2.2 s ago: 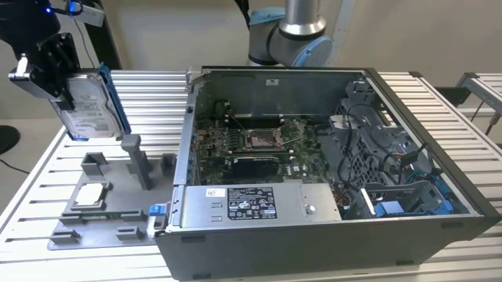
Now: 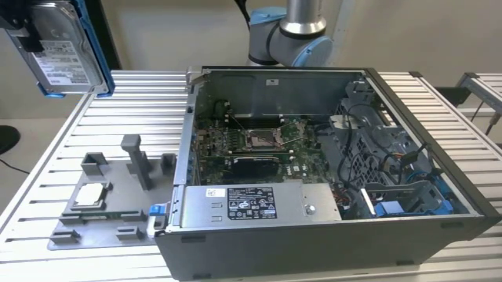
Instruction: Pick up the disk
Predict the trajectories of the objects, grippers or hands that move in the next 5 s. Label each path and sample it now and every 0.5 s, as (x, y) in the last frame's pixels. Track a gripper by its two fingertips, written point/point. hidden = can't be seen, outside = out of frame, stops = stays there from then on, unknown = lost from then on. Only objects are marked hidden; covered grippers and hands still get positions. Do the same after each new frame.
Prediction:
hard disk in blue caddy: (60, 45) (70, 46) (81, 46) (92, 47) (103, 47) (119, 47) (137, 48) (152, 48) (166, 48) (180, 49) (197, 49)
gripper: (44, 46)/(44, 46) (43, 44)/(43, 44) (58, 44)/(58, 44) (75, 45)/(75, 45) (92, 45)/(92, 45) (109, 45)/(109, 45) (125, 45)/(125, 45) (142, 45)/(142, 45) (157, 46)/(157, 46) (173, 46)/(173, 46) (188, 47)/(188, 47)

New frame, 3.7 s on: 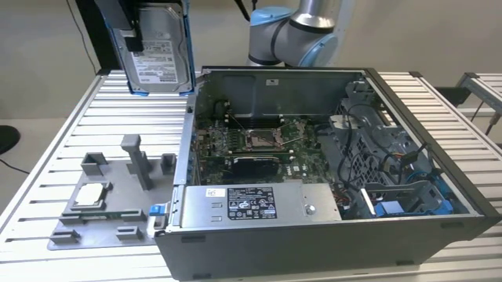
hard disk in blue caddy: (157, 48) (171, 48) (187, 49) (203, 49) (216, 50) (231, 50) (246, 51) (260, 51) (274, 52) (288, 52) (302, 53)
gripper: (148, 45)/(148, 45) (164, 46)/(164, 46) (179, 47)/(179, 47) (194, 47)/(194, 47) (209, 48)/(209, 48) (224, 49)/(224, 49) (238, 50)/(238, 50) (252, 50)/(252, 50) (266, 51)/(266, 51) (280, 52)/(280, 52) (293, 52)/(293, 52)

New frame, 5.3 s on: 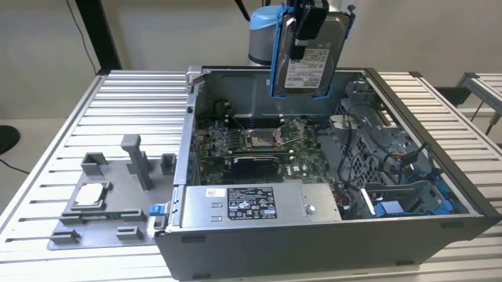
hard disk in blue caddy: (310, 53) (314, 56) (318, 58) (322, 62) (324, 68) (330, 77) (335, 83) (340, 89) (345, 95) (351, 103) (357, 110)
gripper: (301, 53)/(301, 53) (307, 53)/(307, 53) (310, 57)/(310, 57) (313, 64)/(313, 64) (316, 70)/(316, 70) (320, 79)/(320, 79) (325, 85)/(325, 85) (330, 91)/(330, 91) (335, 99)/(335, 99) (340, 107)/(340, 107) (346, 116)/(346, 116)

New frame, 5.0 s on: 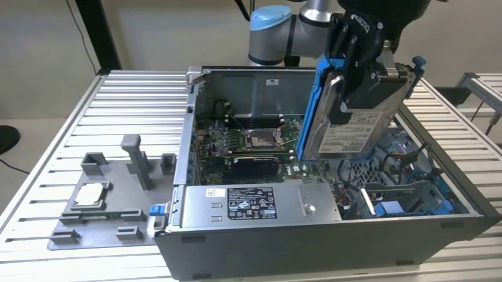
hard disk in blue caddy: (357, 110) (363, 120) (369, 129) (384, 131) (400, 132) (417, 134) (429, 136) (434, 140) (438, 144) (443, 147) (446, 150)
gripper: (346, 116)/(346, 116) (352, 126)/(352, 126) (357, 135)/(357, 135) (371, 136)/(371, 136) (387, 137)/(387, 137) (403, 138)/(403, 138) (419, 139)/(419, 139) (435, 142)/(435, 142) (439, 149)/(439, 149) (434, 151)/(434, 151) (432, 153)/(432, 153)

